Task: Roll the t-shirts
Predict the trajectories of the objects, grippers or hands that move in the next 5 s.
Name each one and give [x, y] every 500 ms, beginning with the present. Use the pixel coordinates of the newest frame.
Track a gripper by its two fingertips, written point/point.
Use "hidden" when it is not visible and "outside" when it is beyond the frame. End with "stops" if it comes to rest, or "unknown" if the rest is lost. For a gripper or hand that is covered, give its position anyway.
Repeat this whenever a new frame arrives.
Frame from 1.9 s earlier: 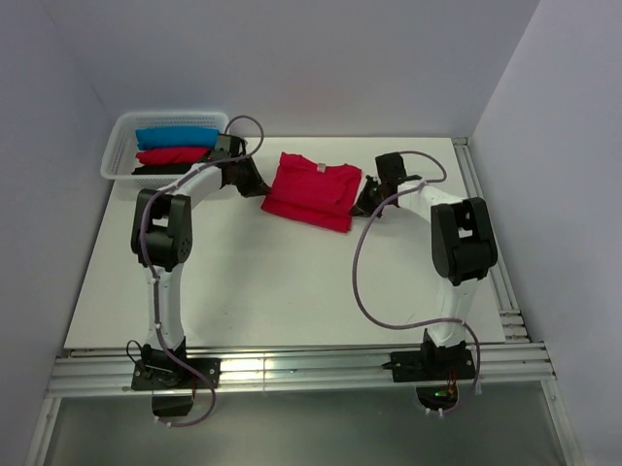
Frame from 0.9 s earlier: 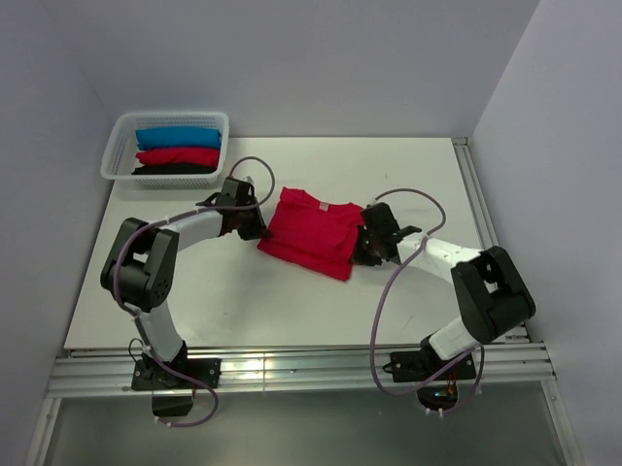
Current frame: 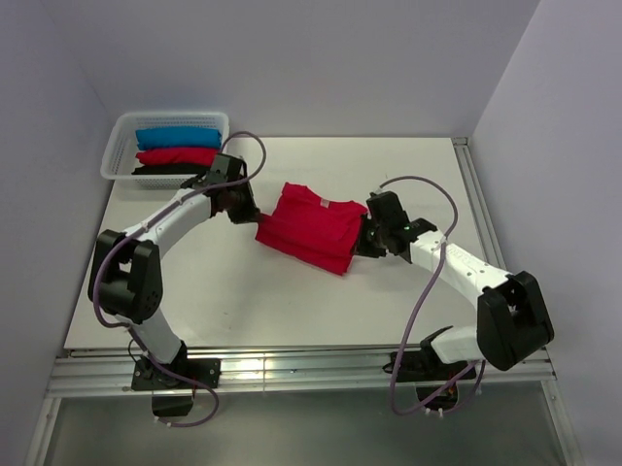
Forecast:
red t-shirt: [312, 228] [320, 219] stops
robot's left gripper: [260, 219]/[260, 219] [272, 205]/[278, 202] [257, 189]/[278, 179] [272, 201]/[283, 195] [286, 208]/[296, 203] [276, 200]/[289, 193] [256, 199]/[274, 190] [237, 221]/[257, 210] [232, 234]/[252, 223] [236, 237]/[256, 227] [245, 237]/[265, 228]
robot's right gripper: [354, 252]/[354, 252] [360, 243]/[362, 243] [364, 219]/[375, 223] [333, 230]/[333, 230] [322, 222]/[322, 222] [327, 220]/[329, 221] [320, 209]/[320, 209] [287, 205]/[287, 205] [286, 206]/[286, 206] [298, 193]/[298, 193] [324, 231]/[324, 231]

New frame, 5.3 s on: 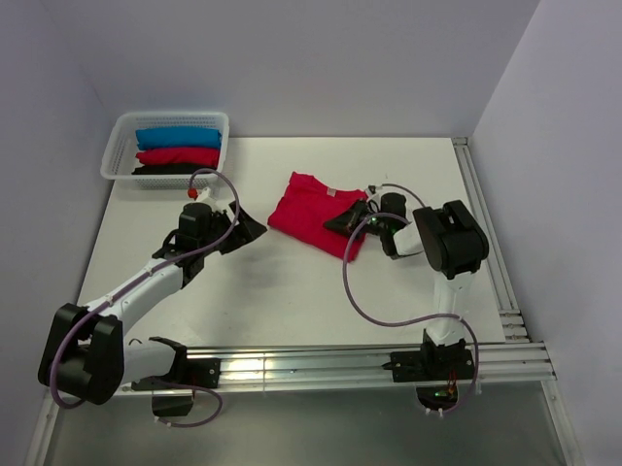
red t-shirt: [320, 217] [320, 217] [320, 216] [320, 216] [320, 216] [320, 216] [323, 214] [325, 213] [317, 220] [315, 228] [313, 236]
robot's left gripper: [245, 237]/[265, 228] [241, 239]/[261, 229] [238, 239]/[260, 229] [244, 246]/[264, 235] [260, 249]/[277, 237] [272, 234]/[285, 219] [283, 226]/[291, 214] [289, 218]/[289, 218] [273, 225]/[273, 225] [273, 232]/[273, 232] [271, 231]/[271, 231]
robot's right gripper: [323, 223]/[323, 223] [291, 216]/[291, 216] [286, 223]/[286, 223] [287, 207]/[291, 210] [311, 226]/[327, 223] [326, 239]/[342, 236] [333, 237]/[349, 235] [327, 241]/[344, 237] [295, 260]/[319, 245] [283, 264]/[304, 244] [288, 259]/[304, 242]

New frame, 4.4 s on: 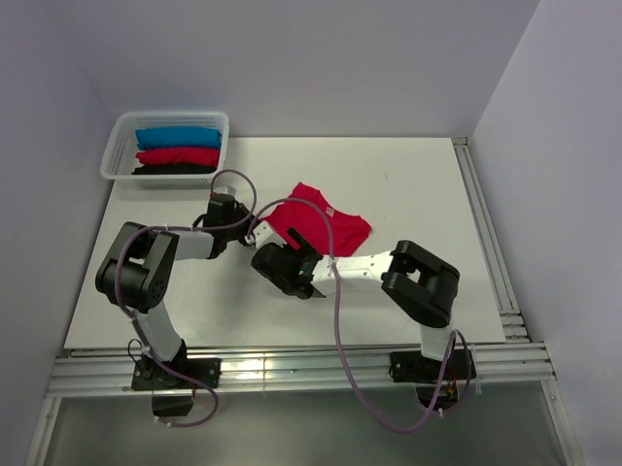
red t-shirt: [315, 227] [313, 235] [312, 238] [312, 241] [306, 243] [301, 245] stops
robot's left gripper: [273, 231]/[273, 231] [271, 230]/[271, 230] [270, 233]/[270, 233] [261, 236]/[270, 227] [237, 227]/[250, 214] [228, 239]/[245, 224] [243, 250]/[260, 237] [254, 260]/[269, 247] [256, 249]/[270, 235] [260, 241]/[272, 229] [263, 236]/[277, 226]
robot's right gripper: [283, 266]/[305, 246] [287, 260]/[304, 242] [291, 254]/[303, 242] [294, 252]/[295, 251] [289, 258]/[290, 257] [289, 247]/[291, 247] [283, 260]/[284, 259] [279, 263]/[280, 263] stops

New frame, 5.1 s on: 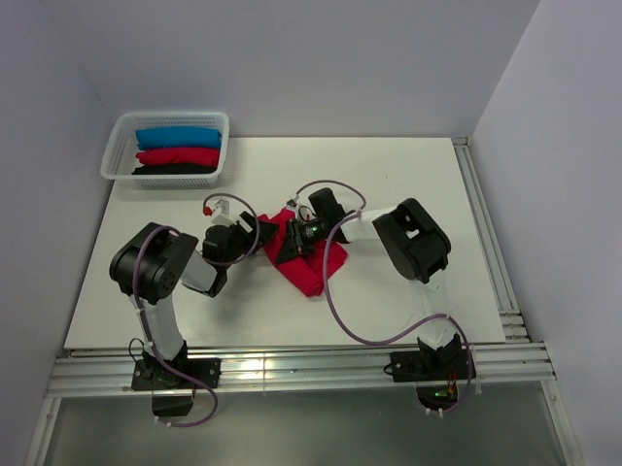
red t-shirt: [302, 249] [305, 251] [306, 250] [306, 249] [306, 249] [307, 248] [310, 246] [313, 243] [316, 241] [319, 239] [321, 240]
robot's left gripper: [265, 234]/[279, 225] [269, 229]/[281, 223] [270, 228]/[283, 222] [271, 227]/[284, 221] [272, 227]/[286, 221] [272, 228]/[286, 221] [272, 228]/[287, 222] [274, 230]/[289, 224] [277, 230]/[292, 224] [281, 230]/[296, 224] [283, 230]/[299, 224]
robot's right gripper: [276, 263]/[278, 264] [277, 259]/[285, 260] [286, 256]/[298, 256] [297, 248]/[302, 247] [281, 274]/[283, 273] [292, 282]/[292, 282] [301, 278]/[301, 278] [308, 270]/[315, 271] [288, 267]/[309, 255] [279, 278]/[297, 260] [291, 267]/[306, 253]

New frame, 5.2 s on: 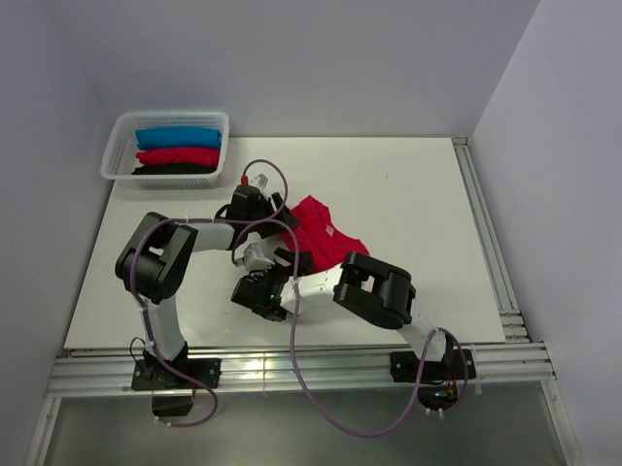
red t-shirt: [322, 240] [322, 240] [323, 239] [325, 237] [322, 242] [317, 241] [310, 244] [310, 246] [312, 248] stops
robot's left gripper: [284, 230]/[299, 224] [285, 230]/[299, 224] [284, 230]/[298, 225] [277, 234]/[296, 227] [258, 240]/[275, 230] [258, 241]/[275, 232] [269, 240]/[286, 234] [273, 233]/[284, 228] stops
robot's right gripper: [295, 264]/[308, 251] [297, 258]/[309, 245] [303, 255]/[310, 246] [310, 255]/[312, 252] [305, 258]/[308, 255] [297, 251]/[301, 250] [293, 254]/[295, 255] [292, 257]/[294, 258] [294, 257]/[301, 257] [298, 268]/[312, 263] [310, 282]/[313, 281]

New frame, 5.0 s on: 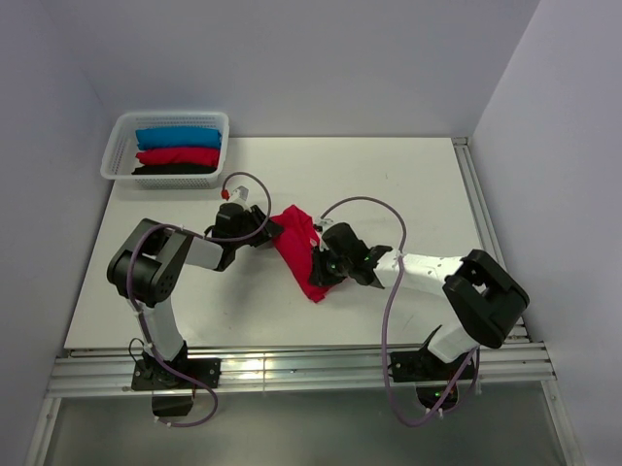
robot's left gripper: [276, 231]/[282, 228] [276, 231]/[281, 228] [276, 230]/[282, 228] [276, 231]/[282, 228] [276, 231]/[282, 228] [272, 234]/[282, 229] [260, 237]/[275, 229] [260, 237]/[276, 229] [271, 235]/[287, 229] [281, 225]/[298, 221] [275, 222]/[296, 215]
robot's right gripper: [310, 282]/[313, 281] [300, 279]/[327, 269] [286, 274]/[311, 256] [280, 270]/[299, 252] [290, 260]/[298, 252] [294, 260]/[297, 257] [299, 255]/[301, 254] [301, 257]/[303, 257] [307, 255]/[308, 256] [310, 253]/[312, 254] [312, 253]/[314, 254]

